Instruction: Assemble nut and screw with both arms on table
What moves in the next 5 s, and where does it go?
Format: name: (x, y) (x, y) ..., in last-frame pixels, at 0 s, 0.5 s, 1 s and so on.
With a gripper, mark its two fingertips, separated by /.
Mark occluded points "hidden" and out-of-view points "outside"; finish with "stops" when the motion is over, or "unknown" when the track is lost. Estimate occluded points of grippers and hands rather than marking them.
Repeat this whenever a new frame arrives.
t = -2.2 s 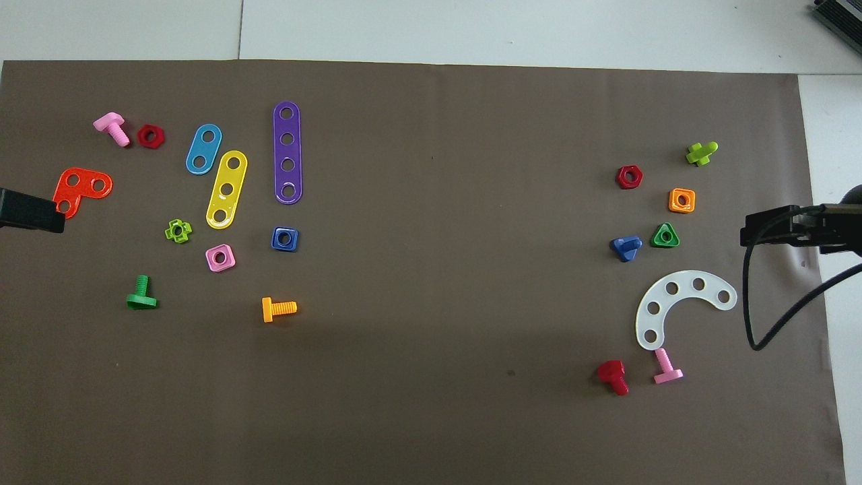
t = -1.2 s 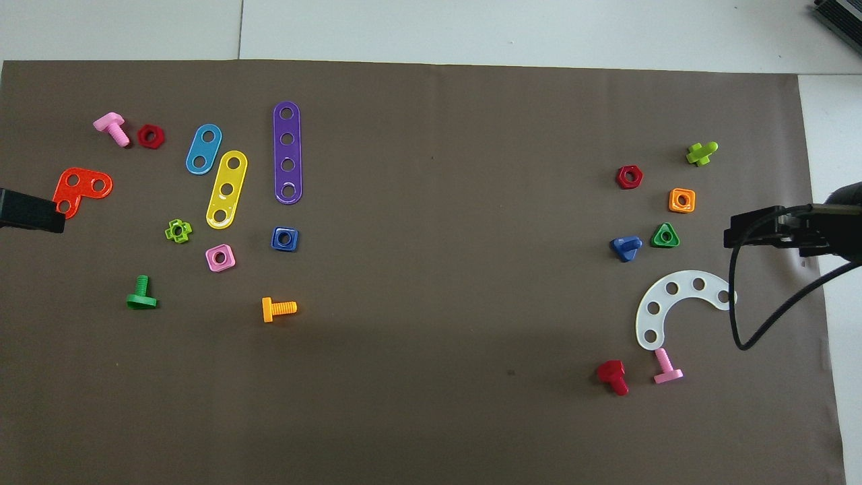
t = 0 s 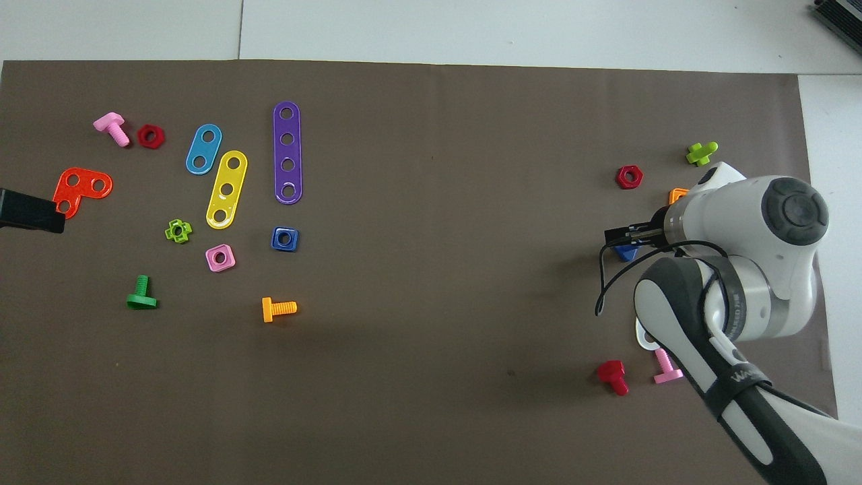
blue triangular-head screw: (626, 248) (626, 248) (626, 248) (627, 247) (629, 241) (609, 226) (571, 215) (493, 228) hidden hidden hidden
robot's right gripper: (661, 230)/(612, 237) (649, 237)/(609, 243) (648, 238)/(615, 243) (638, 239)/(622, 241) (636, 233)/(626, 234) (637, 208)/(626, 208) (579, 207)/(567, 206) (494, 218)/(483, 216) (472, 220)/(462, 218) (458, 227)/(447, 224) (434, 238)/(424, 236)

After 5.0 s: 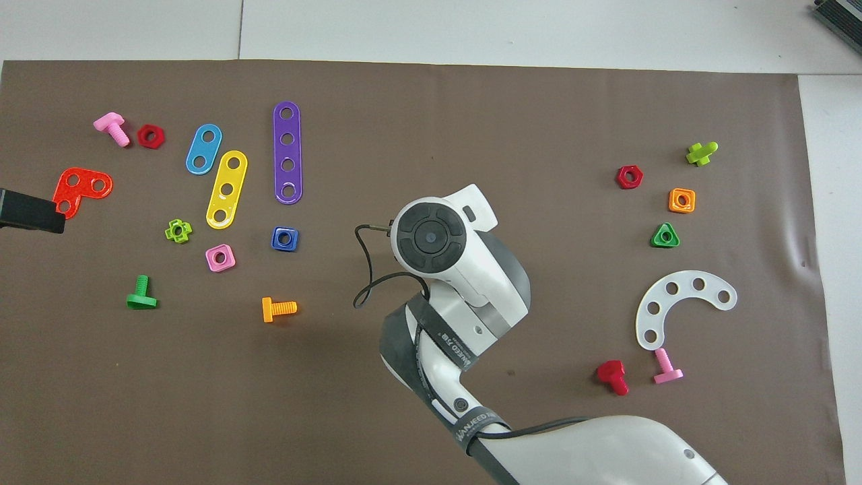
robot's left gripper: (46, 220)/outside (47, 222)/outside (52, 221)/outside (62, 215)/outside (118, 184)/(44, 182) (200, 168)/(138, 169) (248, 191)/(194, 192) (277, 210)/(227, 209) (294, 222)/(248, 220) (299, 228)/(257, 226) (293, 228)/(271, 227)
robot's right gripper: (435, 238)/(425, 235) (430, 241)/(420, 239) (431, 245)/(415, 242) (461, 230)/(413, 216) (555, 190)/(500, 175) (684, 177)/(621, 162) (791, 204)/(718, 189) (854, 235)/(776, 221) (841, 243)/(766, 230) stops

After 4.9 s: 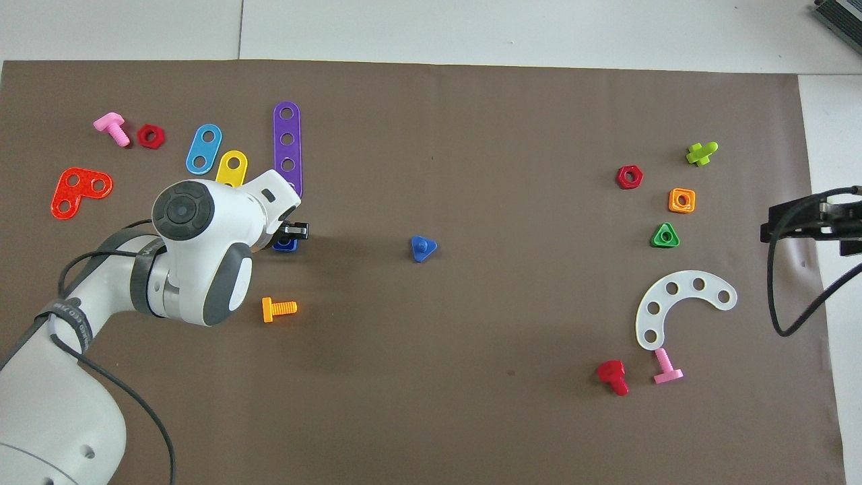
blue square nut: (284, 238) (283, 221) (350, 211) (396, 220) hidden hidden hidden hidden (424, 247) stops
robot's left gripper: (293, 229)/(270, 227) (292, 208)/(268, 206) (357, 195)/(332, 194) (417, 215)/(392, 213) (428, 225)/(403, 222) (430, 228)/(406, 226) (433, 234)/(409, 232) (442, 237)/(400, 232) (413, 219)/(361, 216) (282, 200)/(223, 193) (142, 196)/(72, 190)

